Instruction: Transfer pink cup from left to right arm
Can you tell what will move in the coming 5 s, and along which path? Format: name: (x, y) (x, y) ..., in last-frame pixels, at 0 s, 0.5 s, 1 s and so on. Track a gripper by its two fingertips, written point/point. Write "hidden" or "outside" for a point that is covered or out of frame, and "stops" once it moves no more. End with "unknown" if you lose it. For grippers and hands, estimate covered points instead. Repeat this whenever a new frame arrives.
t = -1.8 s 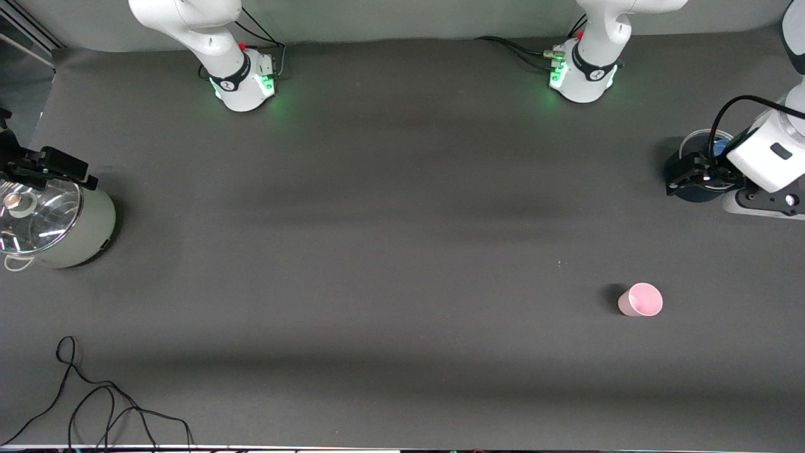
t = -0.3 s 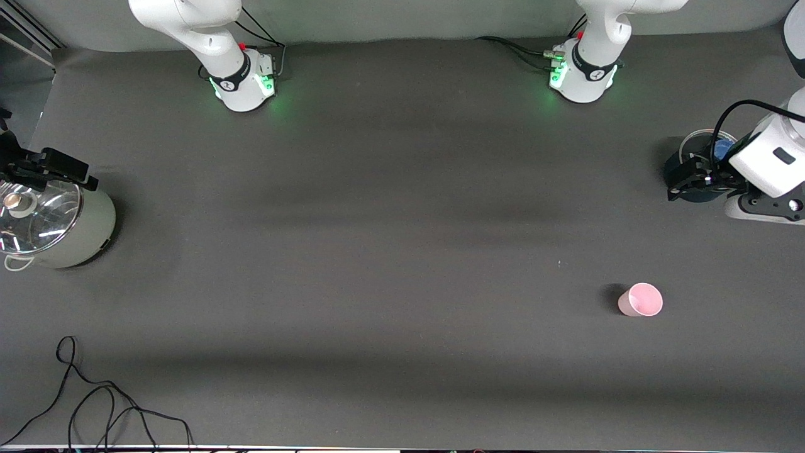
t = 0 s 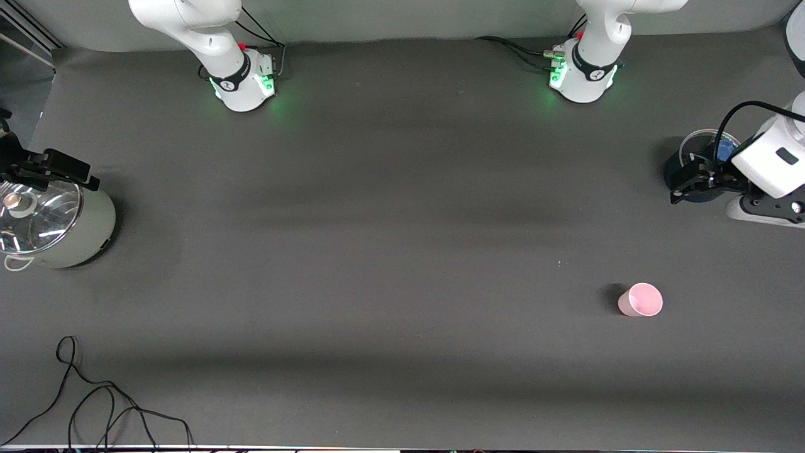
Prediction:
robot's left gripper: (676, 199)/(730, 207) (724, 202)/(773, 231) (749, 222)/(780, 261) (740, 249)/(763, 288) (707, 265)/(726, 301) (678, 269)/(696, 302) (663, 268)/(680, 301) (657, 269)/(674, 301) (654, 270)/(672, 302) (641, 278)/(659, 310) (625, 287)/(643, 319)

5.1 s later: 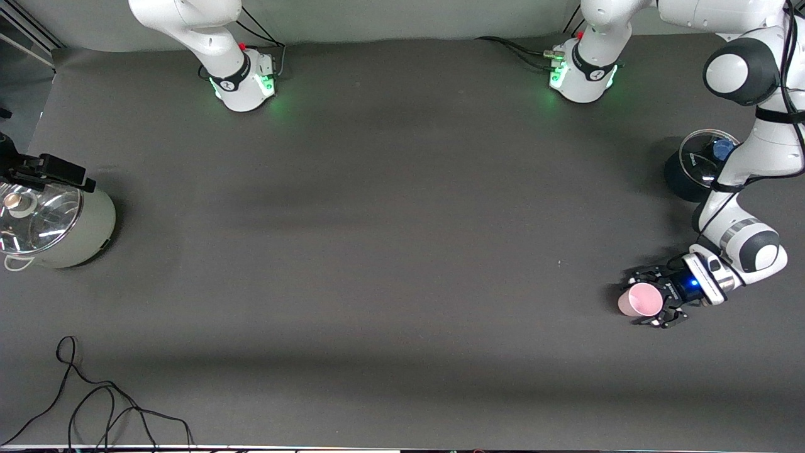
pink cup: (640, 299) (641, 301) (652, 305) (683, 315) (671, 315) (604, 287) (516, 242) (458, 206) (436, 187) stops
robot's left gripper: (622, 288)/(640, 320) (621, 294)/(634, 317) (630, 298)/(643, 320) (665, 306)/(679, 332) (650, 306)/(665, 334) (581, 278)/(598, 306) (484, 235)/(504, 261) (438, 204)/(460, 228) (415, 186)/(439, 212) (415, 188)/(440, 213) (416, 193)/(440, 219)
robot's right gripper: (46, 186)/(92, 187) (45, 186)/(91, 187) (45, 186)/(91, 187) (45, 186)/(91, 187) (45, 186)/(91, 188) (50, 188)/(95, 189) (93, 187)/(133, 187) (196, 173)/(236, 185) (314, 194)/(348, 214) (330, 174)/(363, 195) (375, 147)/(416, 164)

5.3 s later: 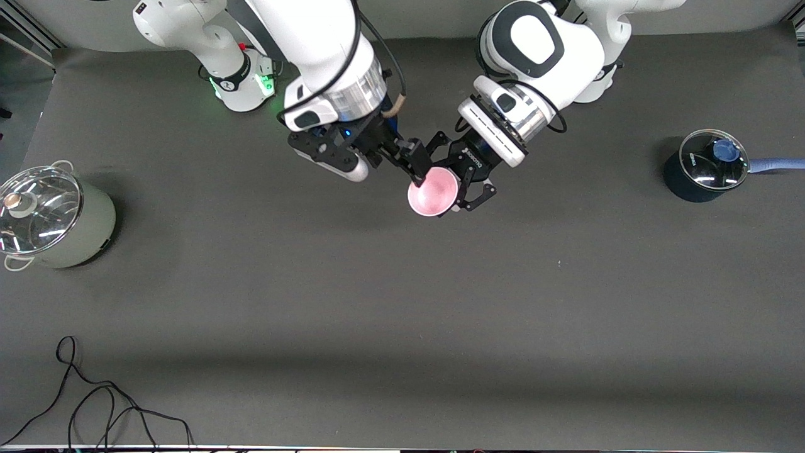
pink cup: (434, 191) (431, 191) (428, 190) (417, 196) (380, 208) (254, 219) (183, 237) (181, 254) (203, 262) (211, 263) (213, 264)
robot's left gripper: (417, 194)/(440, 219) (417, 194)/(441, 219) (414, 192)/(438, 217) (415, 190)/(443, 219) (416, 187)/(451, 222) (460, 227)/(497, 257) (531, 253)/(561, 288) (602, 227)/(618, 267) (657, 206)/(672, 245) (688, 199)/(715, 226) (707, 183)/(750, 195)
robot's right gripper: (379, 165)/(419, 183) (401, 191)/(420, 200) (407, 194)/(414, 197) (405, 196)/(411, 199) (372, 212)/(376, 213) (238, 223)/(241, 223) (149, 237)/(152, 236) (172, 262)/(174, 262) (190, 267)/(192, 267) (199, 268)/(201, 268) (197, 269)/(210, 268)

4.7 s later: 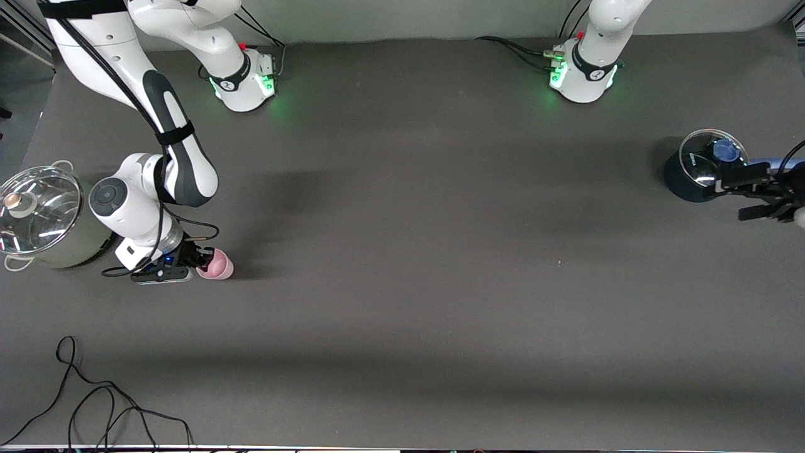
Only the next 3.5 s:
robot's left gripper: (704, 194)/(737, 213) (700, 180)/(749, 186) (684, 187)/(735, 193) (675, 190)/(727, 196) (676, 190)/(729, 196) (678, 190)/(731, 197) (682, 192)/(735, 198) (683, 196)/(737, 203)
robot's right gripper: (201, 268)/(203, 268) (188, 267)/(213, 265) (152, 247)/(188, 241) (72, 209)/(116, 202) (46, 185)/(94, 187) (52, 184)/(99, 187) (50, 185)/(97, 187) (36, 182)/(85, 184)

